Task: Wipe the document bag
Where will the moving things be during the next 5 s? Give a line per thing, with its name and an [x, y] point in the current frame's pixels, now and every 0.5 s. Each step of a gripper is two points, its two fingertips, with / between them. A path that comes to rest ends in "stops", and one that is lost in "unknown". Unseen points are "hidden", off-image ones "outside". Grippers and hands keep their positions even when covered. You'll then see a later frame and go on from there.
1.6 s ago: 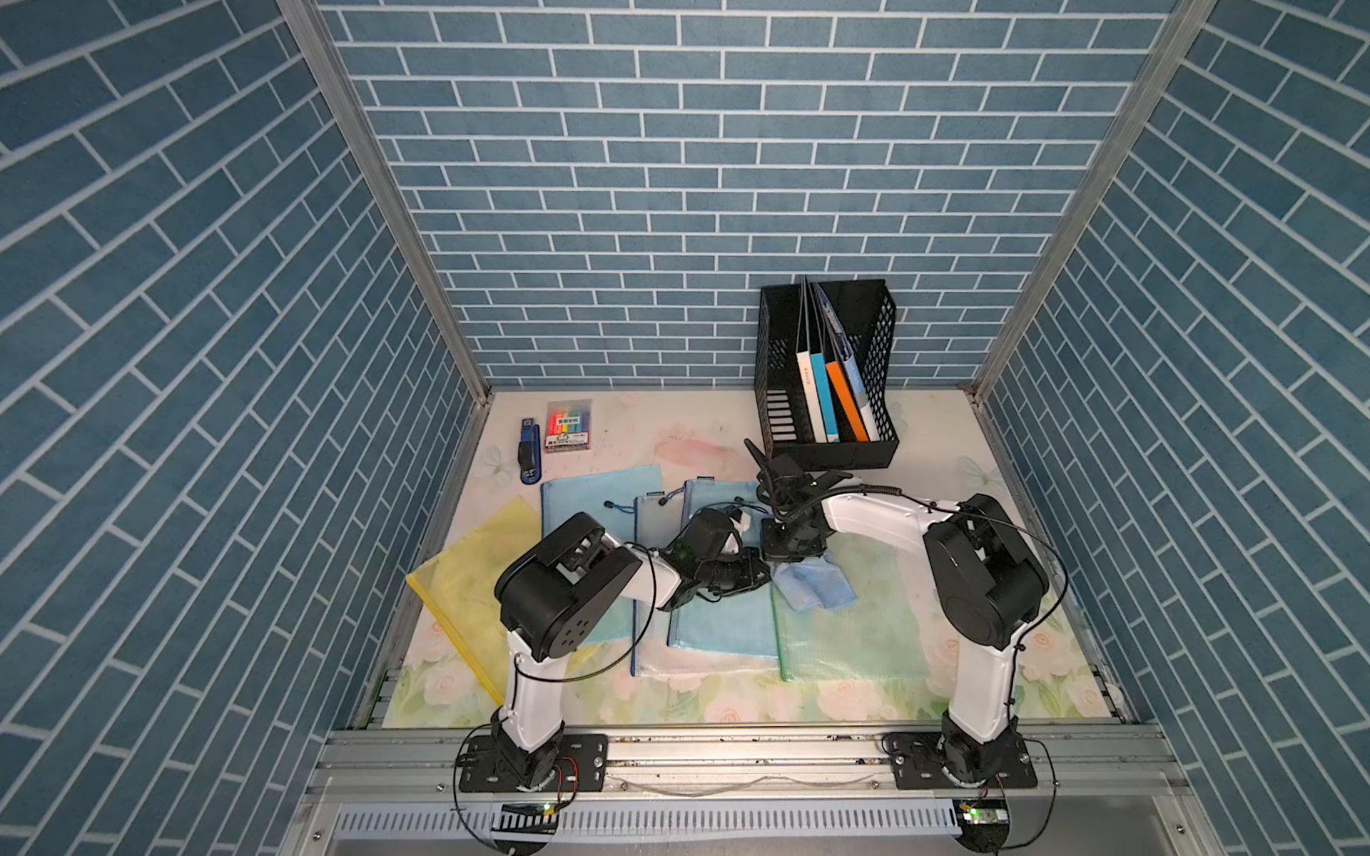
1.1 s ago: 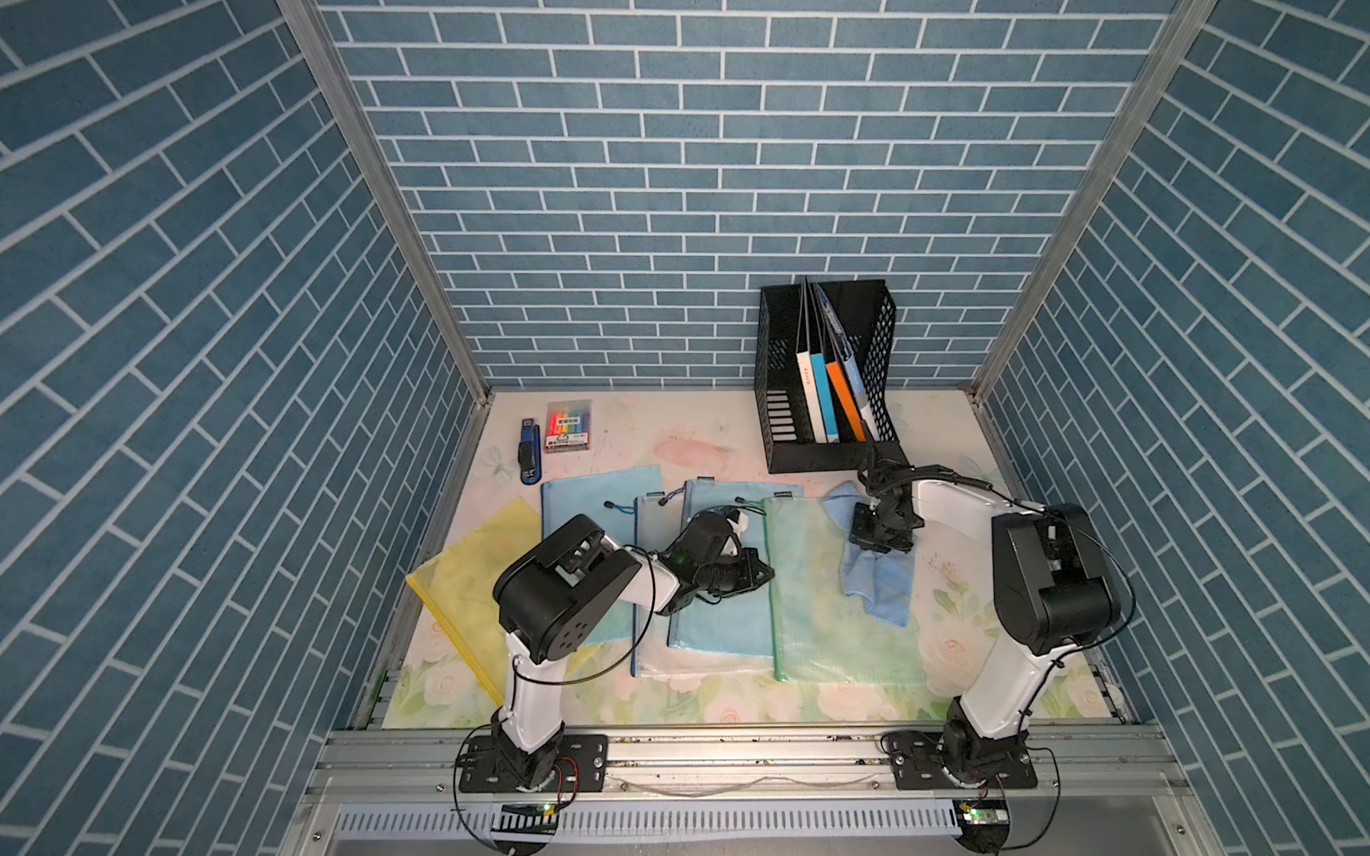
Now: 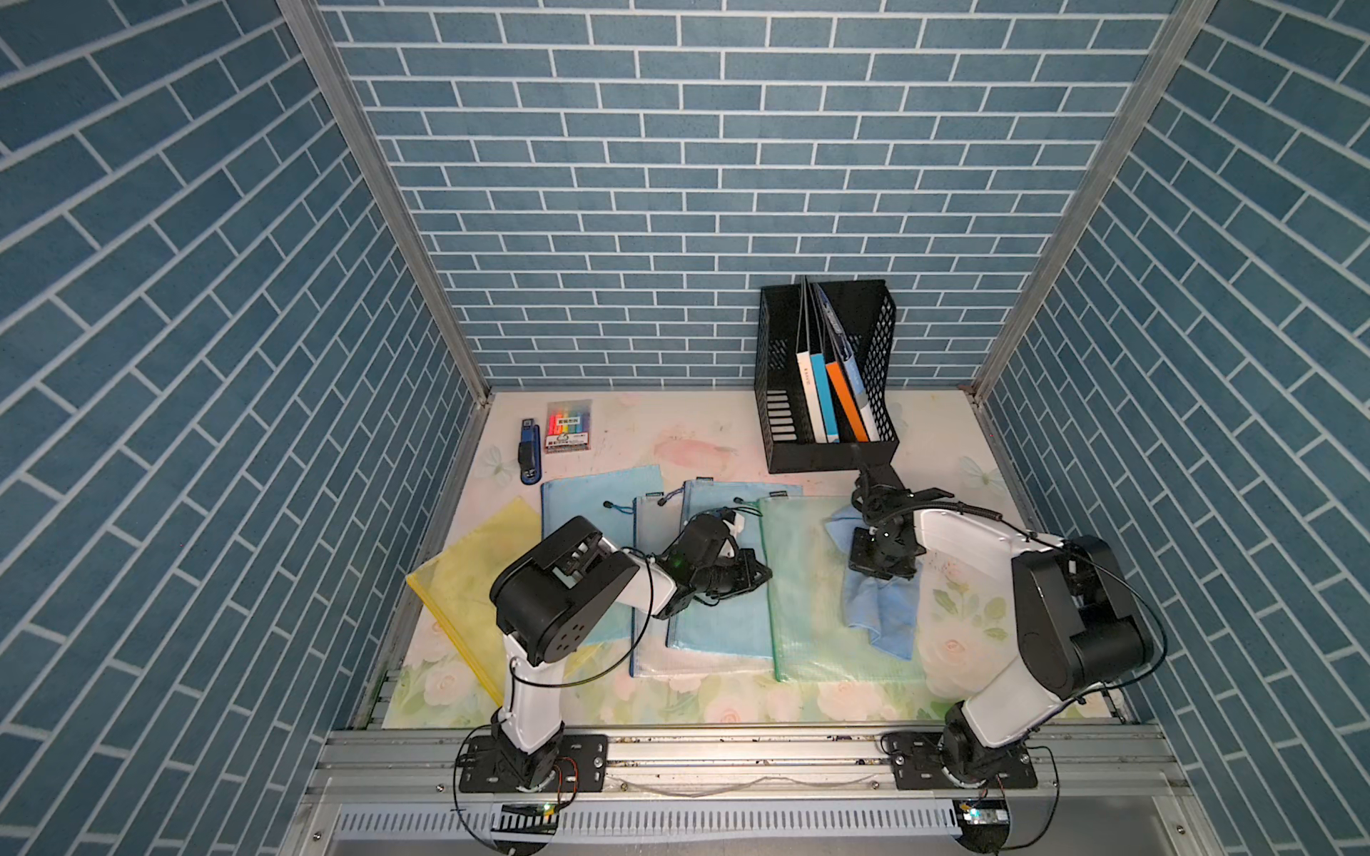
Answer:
blue cloth: [878, 582] [883, 596] [888, 610] [886, 619] [884, 618] [884, 618] [816, 621] [855, 632] [872, 652] [808, 647] [870, 657]
green document bag: [843, 586] [842, 584] [840, 582] [839, 578] [837, 572] [835, 565] stops
robot's left gripper: [770, 574]/[770, 574] [770, 574]/[770, 574] [769, 573]/[770, 573] [770, 565]/[770, 565] [768, 559]/[768, 559] [764, 555]/[765, 555] stops
robot's right gripper: [864, 572]/[865, 572] [820, 584]/[822, 584] [807, 594]/[808, 594] [874, 600]/[875, 600] [778, 595]/[779, 595] [872, 598]/[873, 598] [792, 598]/[793, 598] [828, 609]/[829, 609] [868, 632]/[869, 632] [772, 625]/[773, 625] [858, 634]/[859, 634]

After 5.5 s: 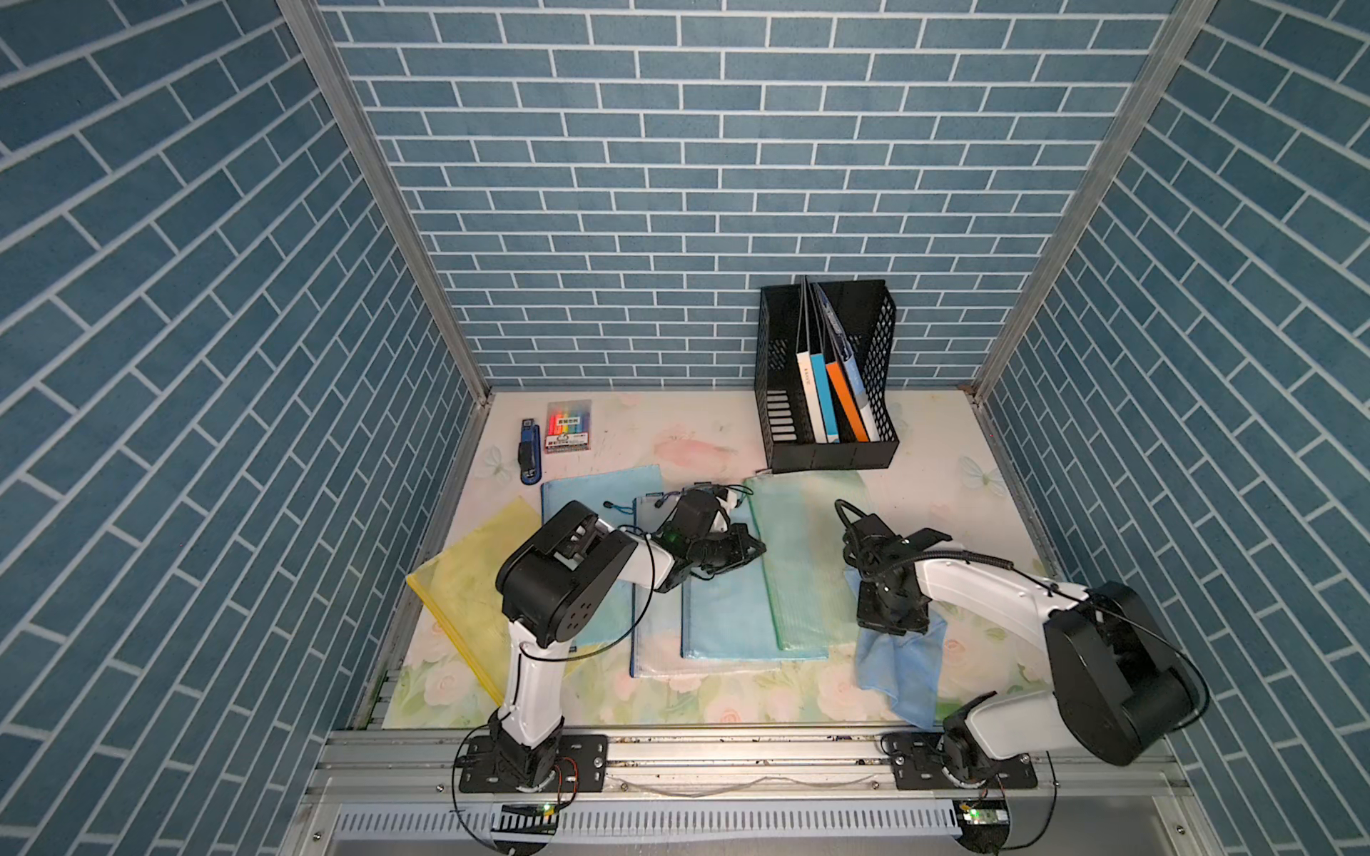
blue cloth: [897, 648] [807, 603] [812, 597] [818, 591] [870, 580] [914, 558] [935, 552] [945, 563] [955, 574] [957, 577] [910, 567]
green document bag: [833, 556] [833, 556] [833, 556] [833, 556] [833, 558] [834, 560] [850, 559] [875, 557] [900, 555] [912, 554] [914, 554]
robot's left gripper: [763, 548]/[764, 548] [765, 548]/[766, 547] [764, 549]/[764, 549] [763, 550]/[764, 550] [763, 551]/[763, 551] [762, 551]/[763, 551] [814, 532]/[814, 532] [845, 539]/[846, 538] [850, 535]/[851, 535] [830, 538]/[857, 532] [739, 490]/[776, 486]
robot's right gripper: [882, 628]/[883, 628] [793, 583]/[794, 583] [884, 589]/[885, 590] [804, 571]/[805, 571] [832, 568]/[833, 568] [917, 550]/[918, 551] [964, 541]/[965, 541] [973, 550]/[975, 550] [969, 562]/[970, 562] [964, 563]/[966, 564] [934, 556]/[935, 556]

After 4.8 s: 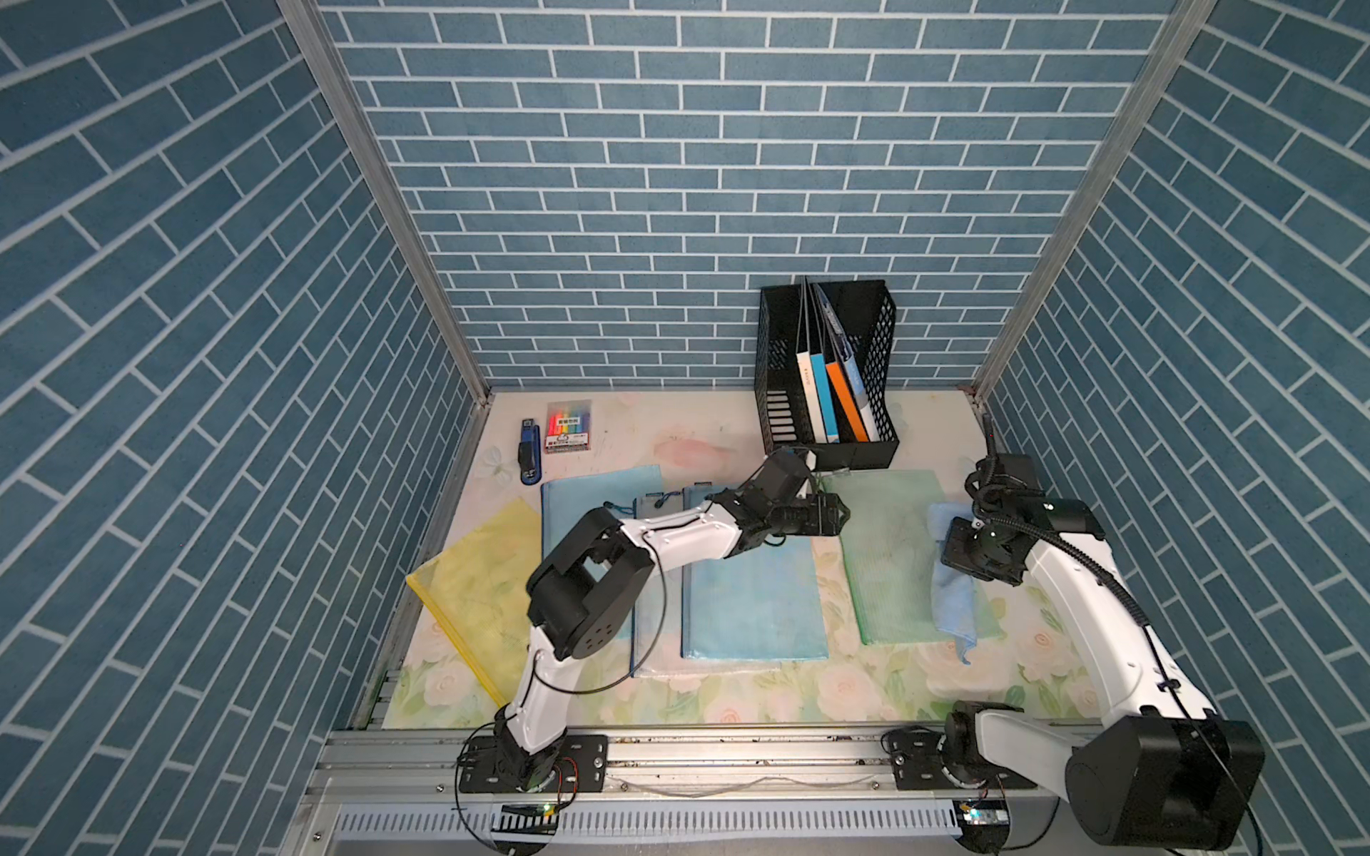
blue cloth: [955, 576] [858, 556] [821, 573] [800, 584] [799, 582] [786, 576] [732, 562] [764, 546] [730, 548] [792, 540] [745, 558]
robot's left gripper: [808, 512]/[846, 512] [671, 521]/[707, 512] [670, 551]/[703, 542] [681, 550]/[710, 542] [693, 551]/[709, 545] [696, 553]/[700, 551] [690, 565]/[693, 565] stops
robot's right gripper: [961, 562]/[962, 563] [859, 543]/[860, 544] [791, 562]/[792, 562] [780, 571]/[781, 571] [776, 571]/[777, 570] [765, 566]/[766, 566] [718, 550]/[719, 550] [749, 537]/[750, 537] [692, 543]/[693, 543] [791, 531]/[792, 531] [695, 552]/[696, 552]

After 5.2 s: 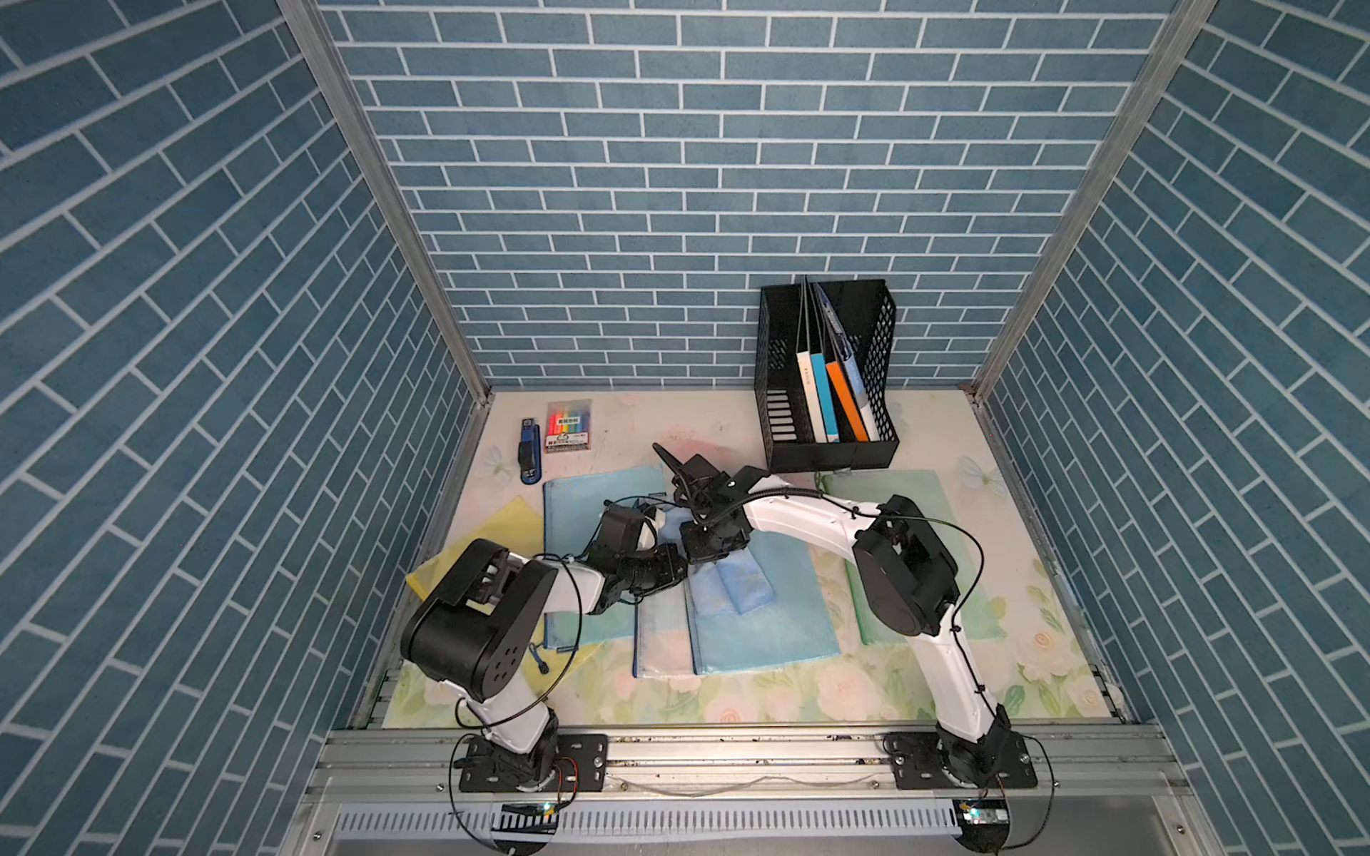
blue cloth: [726, 565] [786, 559] [774, 573] [780, 581] [766, 591] [757, 594] [792, 586] [758, 603] [804, 602] [739, 627] [759, 628]
robot's right gripper: [698, 557]/[699, 557] [800, 539]/[801, 539] [707, 575]/[708, 575] [784, 567]/[785, 567] [745, 567]/[746, 566] [725, 584]/[726, 584] [774, 576]/[775, 576] [712, 590]/[713, 590] [794, 582]/[795, 582] [706, 607]/[707, 607] [802, 601]/[803, 601]

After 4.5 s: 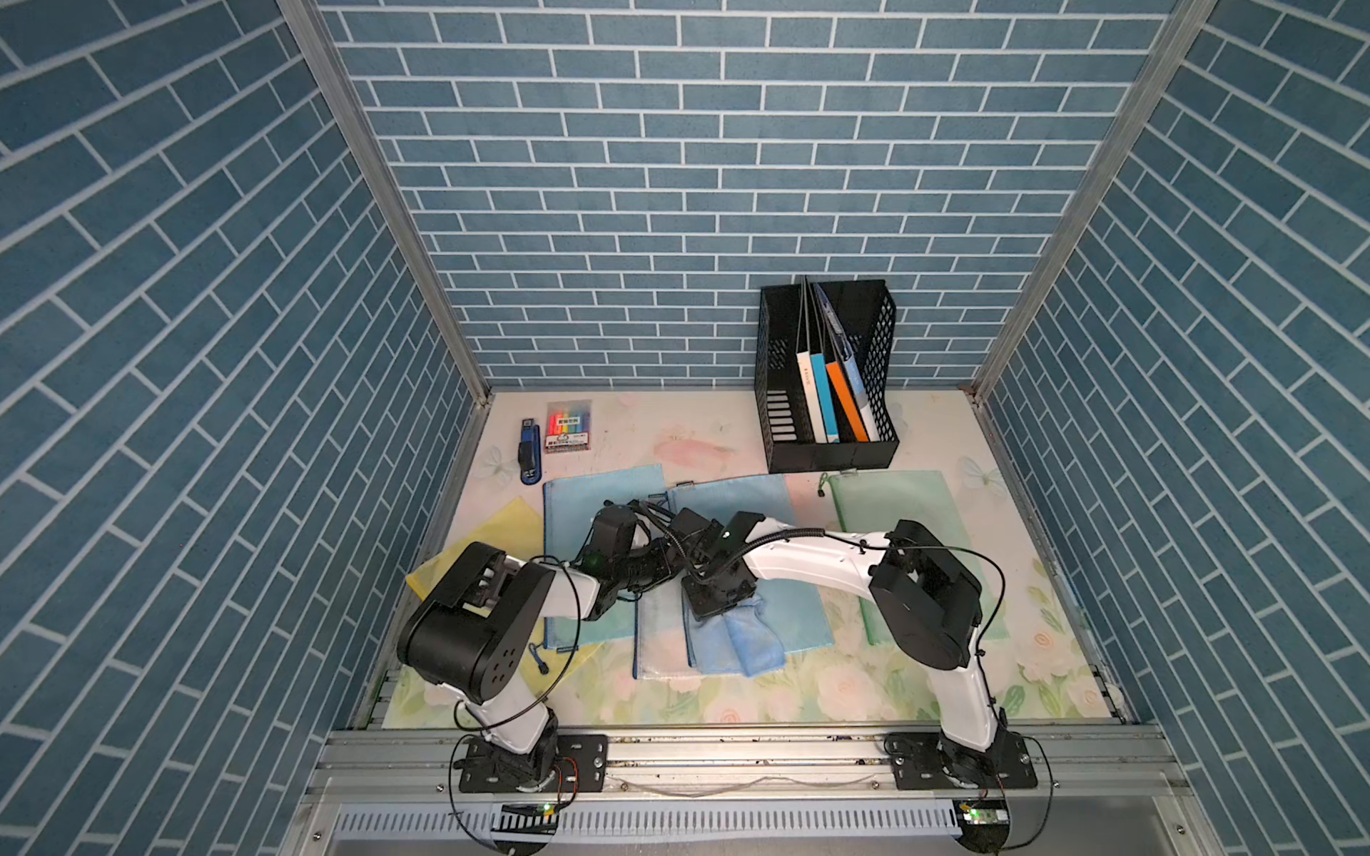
blue cloth: [734, 629] [761, 628] [762, 635] [790, 646] [837, 642] [771, 601] [802, 577] [805, 560] [796, 559] [807, 575] [839, 585]
blue document bag: [749, 569] [749, 569] [749, 569] [749, 569] [749, 569] [749, 566] [744, 560] [697, 509] [651, 525] [666, 550] [708, 561]
robot's left gripper: [688, 558]/[688, 558] [687, 560]/[688, 560] [688, 559]/[689, 558] [688, 561]/[689, 561] [688, 562]/[689, 562] [690, 554]/[692, 553] [687, 549]/[688, 549] [657, 483]/[659, 483] [602, 464]/[604, 464] [703, 507]/[705, 507] [772, 525]/[774, 525]
robot's right gripper: [708, 607]/[709, 607] [802, 601]/[803, 601] [703, 619]/[704, 619] [770, 628]/[772, 628] [810, 622]/[811, 621] [731, 583]/[732, 583] [804, 563]/[805, 563] [803, 539]/[804, 539] [789, 546]/[790, 546] [788, 550]/[789, 550] [818, 558]/[819, 558]

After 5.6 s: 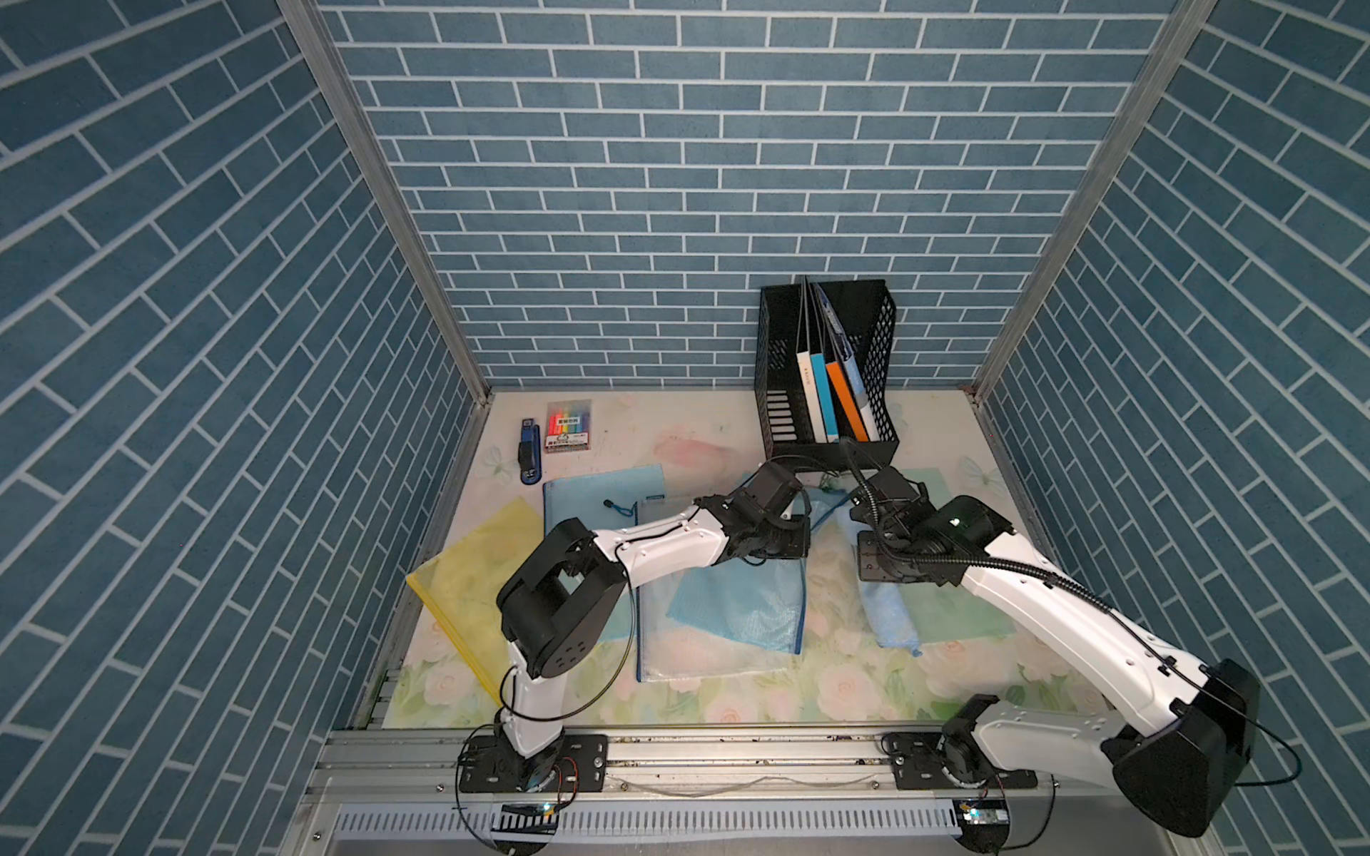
blue cloth: [882, 586] [868, 582] [853, 577] [842, 583] [832, 596] [825, 606] stops
blue document bag: [749, 569] [742, 566] [735, 562] [737, 562] [745, 565] [754, 568] [767, 572] [779, 576] stops
clear document bag: [711, 584] [711, 584] [711, 584] [715, 585] [722, 586] [728, 586] [728, 586] [728, 586] [728, 586] [728, 586] [744, 588]
robot's left gripper: [806, 544]/[810, 544] [794, 560]/[818, 559] [691, 481]/[727, 478] [673, 525]/[710, 524] [690, 526]/[722, 527] [706, 542]/[725, 540] [714, 553]/[728, 548] [718, 548]/[733, 539] [722, 538]/[740, 530] [705, 544]/[732, 540] [723, 548]/[748, 544]
robot's right gripper: [880, 561]/[881, 561] [885, 563]/[886, 563] [866, 551]/[868, 551] [818, 556]/[819, 556] [806, 570]/[807, 570] [806, 580]/[807, 580] [805, 584]/[806, 584] [802, 587]/[804, 587] stops

